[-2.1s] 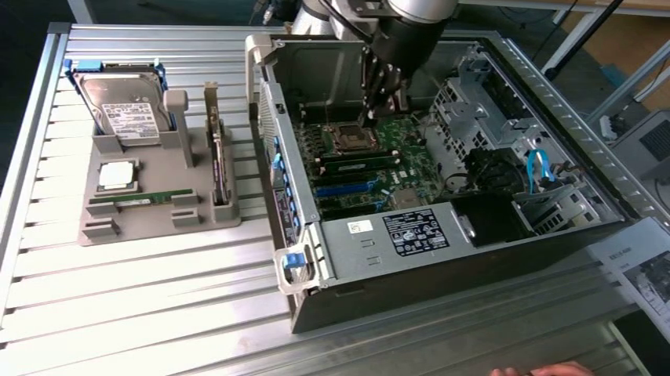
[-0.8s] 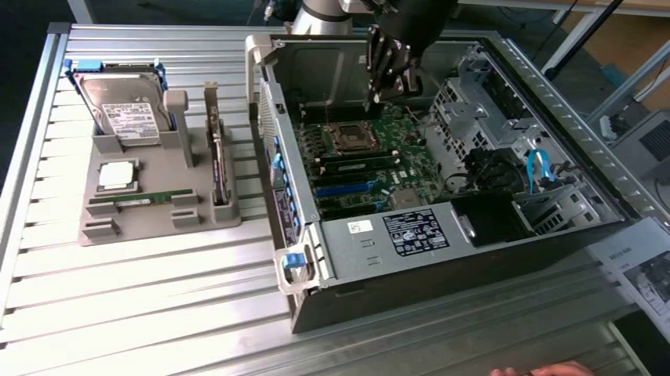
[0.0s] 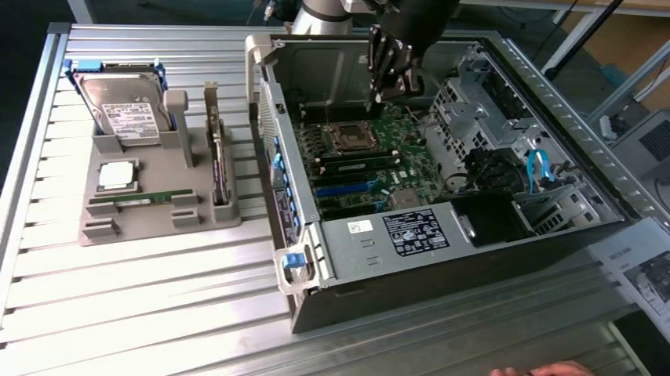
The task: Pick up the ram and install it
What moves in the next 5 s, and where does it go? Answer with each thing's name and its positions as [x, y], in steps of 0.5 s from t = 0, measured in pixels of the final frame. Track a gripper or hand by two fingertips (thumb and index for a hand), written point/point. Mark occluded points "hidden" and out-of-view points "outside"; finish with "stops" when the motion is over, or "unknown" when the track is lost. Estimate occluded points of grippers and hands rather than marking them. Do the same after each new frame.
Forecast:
black robot gripper: [368, 110]/[374, 113] [375, 109]/[380, 112] [381, 109]/[386, 111] [383, 108]/[389, 111] [386, 108]/[391, 111] stops
human hand: [494, 373]/[509, 371] [494, 373]/[509, 371] [494, 373]/[509, 371] [494, 373]/[509, 371] [493, 373]/[509, 371] [493, 373]/[509, 372] [495, 373]/[511, 369] [501, 373]/[517, 368] [515, 374]/[528, 370] stops

